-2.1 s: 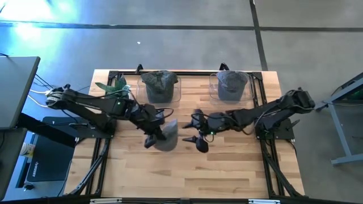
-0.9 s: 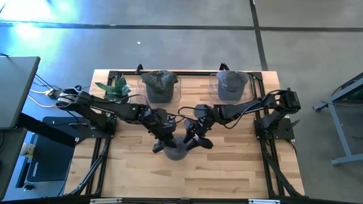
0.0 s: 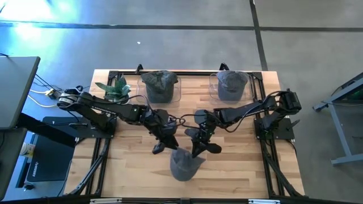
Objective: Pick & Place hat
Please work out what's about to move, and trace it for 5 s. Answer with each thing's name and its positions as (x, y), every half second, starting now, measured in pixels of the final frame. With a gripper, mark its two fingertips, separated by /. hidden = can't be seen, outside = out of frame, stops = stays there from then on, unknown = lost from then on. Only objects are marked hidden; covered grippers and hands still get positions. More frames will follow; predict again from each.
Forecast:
gray baseball cap: (185, 163) (183, 165) (184, 169) (184, 173) (183, 172) (186, 165) (192, 162) (201, 159) (200, 158) (201, 155) (206, 156)
robot's left gripper: (178, 146)/(177, 149) (181, 150)/(179, 158) (177, 163)/(175, 168) (177, 169)/(177, 169) (174, 166)/(174, 166) (179, 161)/(179, 161) (191, 156)/(189, 163) (193, 154)/(192, 156) (195, 153)/(195, 153) (194, 148)/(194, 148) (191, 149)/(191, 149)
robot's right gripper: (193, 158)/(193, 157) (192, 158)/(192, 158) (194, 161)/(194, 161) (198, 170)/(196, 167) (202, 176)/(195, 170) (204, 166)/(203, 166) (206, 157)/(206, 157) (215, 153)/(215, 152) (216, 152)/(213, 149) (212, 158)/(204, 151) (221, 163)/(217, 161)

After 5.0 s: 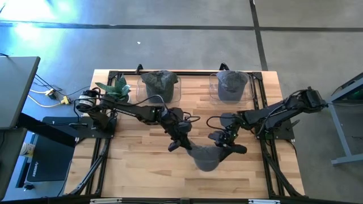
gray baseball cap: (206, 156) (207, 159) (208, 161) (208, 161) (207, 161) (206, 162) (206, 163) (207, 161) stops
robot's left gripper: (191, 149)/(191, 149) (196, 151)/(195, 154) (200, 158)/(195, 165) (202, 155)/(198, 163) (203, 157)/(198, 165) (199, 162)/(194, 168) (191, 169)/(189, 171) (195, 163)/(195, 163) (197, 159)/(197, 159) stops
robot's right gripper: (221, 163)/(217, 161) (217, 160)/(217, 160) (216, 158)/(215, 158) (216, 157)/(216, 157) (218, 159)/(218, 158) (215, 157)/(215, 157) (222, 158)/(222, 158) (219, 158)/(218, 157) (222, 158)/(215, 152) (217, 160)/(209, 155) (216, 160)/(216, 159)

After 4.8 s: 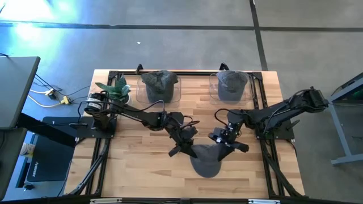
gray baseball cap: (206, 159) (208, 154) (218, 136) (218, 108) (223, 90) (230, 87) stops
robot's left gripper: (197, 158)/(197, 158) (200, 155)/(197, 158) (210, 131)/(210, 131) (211, 100)/(211, 101) (220, 82)/(220, 82) (226, 82)/(226, 82) (229, 87)/(229, 87) (226, 86)/(226, 86) (222, 83)/(222, 84) stops
robot's right gripper: (220, 162)/(218, 161) (216, 155)/(216, 154) (232, 142)/(232, 142) (226, 115)/(226, 115) (228, 91)/(228, 91) (238, 81)/(238, 80) (241, 84)/(241, 84) (240, 85)/(240, 85) (237, 88)/(239, 85) (233, 86)/(235, 81) (230, 88)/(230, 87)

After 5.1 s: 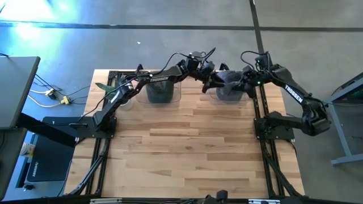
robot's left gripper: (224, 83)/(223, 86) (222, 81)/(222, 85) (221, 71)/(222, 76) (223, 77)/(224, 82) (223, 86)/(224, 91) (223, 77)/(226, 82) (223, 84)/(225, 89) (224, 82)/(225, 87) (224, 85)/(226, 89) (222, 78)/(225, 84) (224, 83)/(225, 89)
robot's right gripper: (230, 88)/(230, 87) (234, 88)/(234, 86) (235, 86)/(238, 83) (238, 74)/(243, 71) (239, 91)/(242, 88) (240, 76)/(243, 75) (240, 99)/(241, 97) (238, 80)/(238, 80) (246, 91)/(247, 90) (245, 84)/(245, 84) (246, 86)/(246, 86)

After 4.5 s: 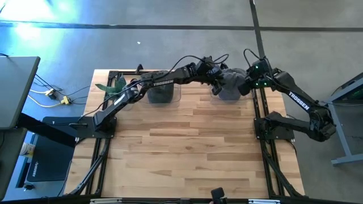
robot's left gripper: (222, 78)/(225, 84) (224, 83)/(225, 89) (217, 85)/(218, 90) (208, 90)/(208, 90) (211, 116)/(211, 116) (214, 137)/(214, 137) (203, 131)/(203, 131) (175, 110)/(175, 110) (157, 104)/(157, 104) (152, 102)/(152, 102) (145, 111)/(145, 111)
robot's right gripper: (245, 84)/(245, 84) (246, 86)/(246, 86) (238, 91)/(238, 91) (226, 87)/(226, 87) (229, 115)/(229, 115) (234, 124)/(234, 124) (229, 123)/(229, 123) (227, 121)/(227, 120) stops

